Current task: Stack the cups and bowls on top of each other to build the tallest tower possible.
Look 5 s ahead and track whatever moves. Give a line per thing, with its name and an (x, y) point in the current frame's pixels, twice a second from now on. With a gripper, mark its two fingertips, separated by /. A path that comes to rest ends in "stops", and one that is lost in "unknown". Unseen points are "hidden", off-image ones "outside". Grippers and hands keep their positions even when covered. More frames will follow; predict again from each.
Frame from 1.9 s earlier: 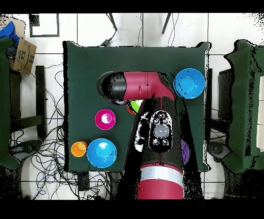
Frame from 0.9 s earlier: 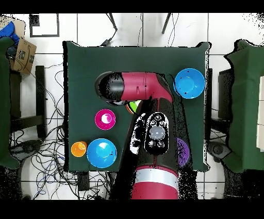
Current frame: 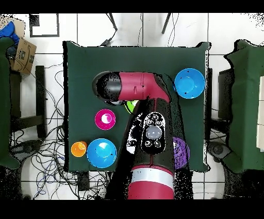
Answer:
green bowl: (141, 99) (134, 100) (134, 101) hidden hidden hidden hidden hidden hidden (137, 100) (137, 99)
gripper: (130, 91)/(130, 91) (124, 92)/(124, 92) (122, 94)/(122, 94) (125, 97)/(125, 97) (129, 95)/(129, 95) (130, 95)/(130, 95) (129, 96)/(129, 96) (129, 97)/(129, 97) (129, 96)/(129, 96) (126, 95)/(126, 95) (126, 94)/(126, 94)

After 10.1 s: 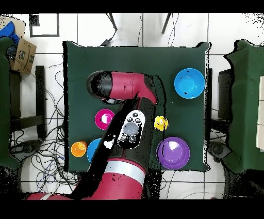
gripper: (129, 92)/(129, 92) (129, 92)/(129, 92) (128, 92)/(128, 92) (128, 92)/(128, 92) (128, 92)/(128, 92) (127, 92)/(127, 92) (124, 90)/(131, 94) (123, 91)/(130, 95) (123, 92)/(130, 96) (121, 93)/(129, 97) (119, 81)/(127, 86)

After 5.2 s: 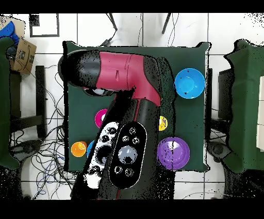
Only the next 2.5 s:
gripper: (119, 80)/(127, 85) (119, 76)/(129, 81) (133, 70)/(142, 76) (137, 73)/(145, 79) (122, 92)/(130, 97) (116, 102)/(124, 108)

